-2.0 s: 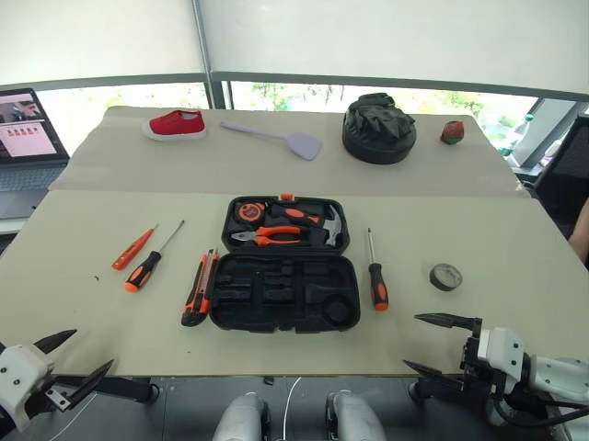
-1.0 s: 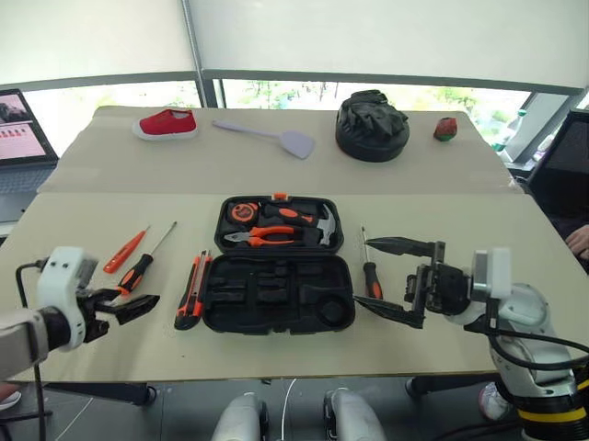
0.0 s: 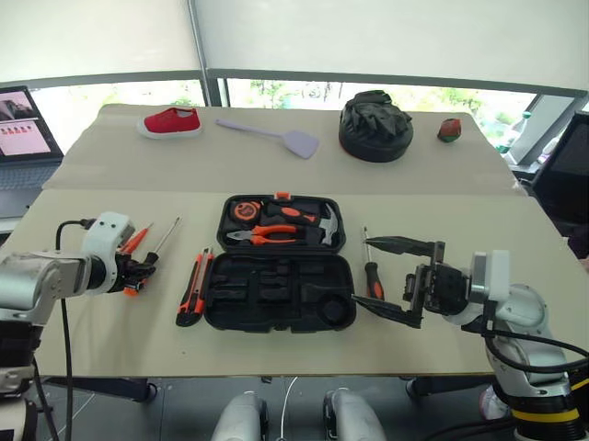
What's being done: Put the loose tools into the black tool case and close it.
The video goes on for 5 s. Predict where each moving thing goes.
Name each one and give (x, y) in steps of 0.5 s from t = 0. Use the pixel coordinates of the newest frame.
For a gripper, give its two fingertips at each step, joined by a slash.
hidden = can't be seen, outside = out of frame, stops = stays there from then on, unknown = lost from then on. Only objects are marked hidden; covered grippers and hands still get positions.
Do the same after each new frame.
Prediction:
black and orange screwdriver: (145, 264) (273, 243) (271, 263) (267, 262) (269, 262) (271, 263) (271, 264) (268, 264) (268, 264) (266, 264) (262, 265)
black and orange screwdriver: (373, 277) (375, 277) (375, 277) (378, 278) (377, 278) (379, 280) (381, 281) (377, 279) (378, 280) (393, 265) (373, 250)
left gripper: (145, 266)/(156, 269) (264, 241)/(266, 253) (262, 258)/(263, 267) (265, 258)/(266, 267) (274, 252)/(275, 260) (279, 259)/(280, 264) (261, 254)/(264, 278) (219, 262)/(226, 306) (249, 263)/(256, 313) (255, 258)/(262, 308) (245, 255)/(255, 301)
right gripper: (364, 241)/(352, 296) (387, 243)/(373, 290) (387, 248)/(371, 292) (382, 246)/(365, 292) (377, 252)/(363, 297) (374, 254)/(357, 298) (431, 277)/(404, 306) (449, 304)/(417, 316) (405, 280)/(380, 289) (404, 277)/(386, 281) (387, 257)/(377, 267)

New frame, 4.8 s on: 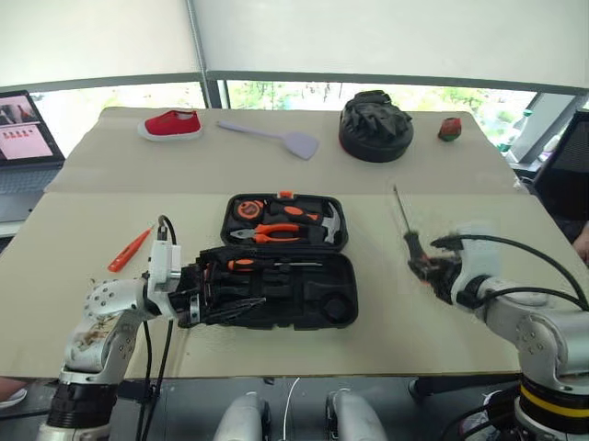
black and orange screwdriver: (414, 244) (311, 258) (309, 265) (307, 271) (306, 277) (302, 277) (306, 278) stops
orange voltage tester pen: (130, 251) (122, 255) (123, 254) (124, 253) (126, 252) (122, 255) (125, 253) (131, 249) (130, 250) (130, 251) (177, 255)
left gripper: (258, 250)/(266, 300) (226, 263)/(239, 304) (220, 267)/(235, 308) (213, 271)/(230, 312) (209, 272)/(227, 312) (208, 272)/(226, 311) (101, 302)/(135, 321) (29, 322)/(71, 318) (91, 278)/(114, 277) (131, 250)/(140, 253) (174, 249)/(180, 258)
right gripper: (426, 260)/(409, 264) (329, 252)/(329, 271) (318, 256)/(317, 273) (306, 261)/(304, 274) (295, 266)/(294, 277) (290, 266)/(288, 272) (331, 231)/(322, 257) (360, 253)/(344, 296) (347, 238)/(330, 286) (341, 228)/(322, 279) (357, 238)/(340, 287)

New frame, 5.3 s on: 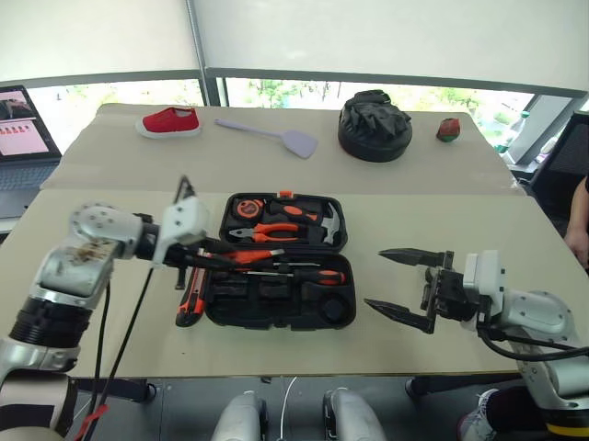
orange voltage tester pen: (247, 256) (258, 281) stops
left gripper: (236, 248)/(238, 264) (247, 274)/(249, 287) (247, 278)/(250, 291) (251, 275)/(253, 294) (254, 272)/(255, 289) (258, 275)/(258, 281) (260, 279)/(260, 285) (130, 296)/(155, 306) (91, 300)/(129, 312) (164, 297)/(194, 304) (189, 293)/(212, 293)
right gripper: (377, 253)/(364, 300) (374, 259)/(361, 305) (368, 262)/(355, 308) (364, 261)/(351, 308) (361, 260)/(348, 305) (359, 261)/(346, 305) (360, 261)/(347, 306) (362, 264)/(351, 308) (357, 253)/(346, 302) (351, 238)/(337, 292) (348, 239)/(334, 291)

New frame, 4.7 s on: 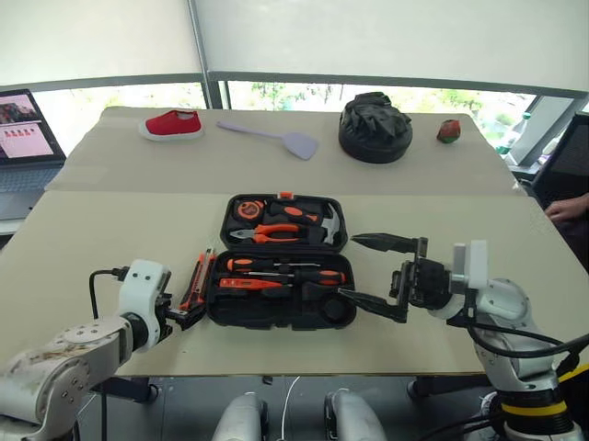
orange and black utility knife: (196, 289) (202, 280) (189, 259) (232, 283) (267, 305) (268, 308) stops
left gripper: (182, 304)/(206, 308) (193, 286)/(215, 284) (186, 255)/(204, 264) (226, 276)/(234, 293) (259, 298)/(261, 316) (267, 294)/(269, 322) (283, 293)/(285, 320) (293, 297)/(294, 315) (271, 277)/(275, 295) (254, 258)/(260, 293) (267, 260)/(274, 303)
right gripper: (351, 238)/(337, 290) (346, 239)/(332, 291) (361, 241)/(343, 293) (375, 252)/(361, 305) (379, 262)/(367, 316) (377, 264)/(364, 317) (374, 262)/(361, 313) (371, 260)/(357, 310) (428, 273)/(405, 314) (481, 286)/(453, 321) (469, 283)/(451, 313)

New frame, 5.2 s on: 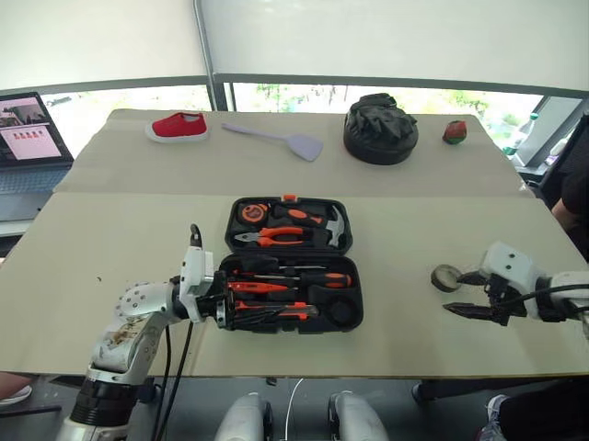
black tool case: (289, 267) (285, 267) (284, 267) (290, 266) (291, 266) (291, 267) (287, 268) (293, 274) (295, 283) (294, 280) (293, 276)
black and orange screwdriver: (269, 268) (266, 268) (264, 268) (270, 268) (270, 268) (271, 268) (267, 270) (273, 274) (274, 282) stops
black and orange screwdriver: (313, 279) (310, 279) (309, 279) (314, 279) (315, 279) (316, 279) (313, 279) (318, 286) (320, 296) (319, 294) (318, 291)
orange voltage tester pen: (259, 288) (256, 289) (254, 288) (260, 287) (260, 288) (261, 289) (257, 290) (262, 295) stops
orange and black utility knife: (272, 311) (270, 311) (268, 312) (274, 312) (275, 312) (276, 313) (272, 314) (277, 321) (278, 331) (277, 329) (277, 326)
roll of black tape: (446, 278) (456, 274) (374, 273) (348, 302) (346, 307) (346, 309) (343, 309) (349, 317) (352, 330) (351, 328) (351, 323)
left gripper: (279, 262)/(285, 307) (281, 255)/(292, 300) (271, 277)/(280, 328) (268, 289)/(277, 338) (267, 288)/(279, 336) (253, 272)/(267, 312) (226, 261)/(230, 270) (228, 261)/(230, 266) (225, 255)/(226, 259) (227, 225)/(227, 229) (227, 223)/(228, 227)
right gripper: (456, 279)/(443, 306) (447, 278)/(442, 287) (366, 282)/(363, 293) (346, 305)/(347, 327) (351, 303)/(362, 345) (356, 278)/(367, 316) (353, 253)/(355, 262) (353, 259)/(352, 262) (364, 256)/(364, 260) (359, 239)/(359, 244) (356, 237)/(356, 242)

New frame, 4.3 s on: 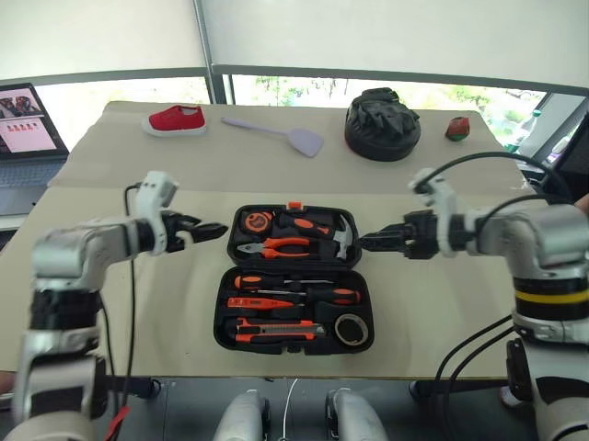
black tool case: (294, 282) (294, 277) (293, 273) (294, 260) (298, 275) (302, 289) (303, 294) (288, 277) stops
black and orange screwdriver: (319, 296) (318, 292) (317, 289) (318, 282) hidden hidden hidden hidden hidden hidden hidden
orange and black utility knife: (277, 331) (277, 327) (278, 324) (281, 319) hidden hidden hidden hidden hidden hidden hidden
roll of black tape: (351, 330) (351, 325) (351, 320) (353, 313) hidden hidden hidden hidden hidden hidden hidden
left gripper: (226, 226)/(227, 230) (227, 224)/(228, 228) (227, 222)/(228, 226) (224, 213)/(225, 218) (224, 228)/(226, 232) (225, 243)/(226, 247) (232, 261)/(233, 264) (222, 282)/(223, 287) (256, 253)/(256, 257) (293, 249)/(293, 252) (308, 258)/(308, 261)
right gripper: (360, 240)/(360, 244) (357, 238)/(357, 242) (354, 236)/(354, 240) (353, 228)/(353, 232) (365, 278)/(364, 282) (376, 327)/(375, 331) (364, 341)/(363, 344) (340, 284)/(340, 288) (353, 280)/(353, 283) (354, 284)/(354, 287) (342, 288)/(342, 291)

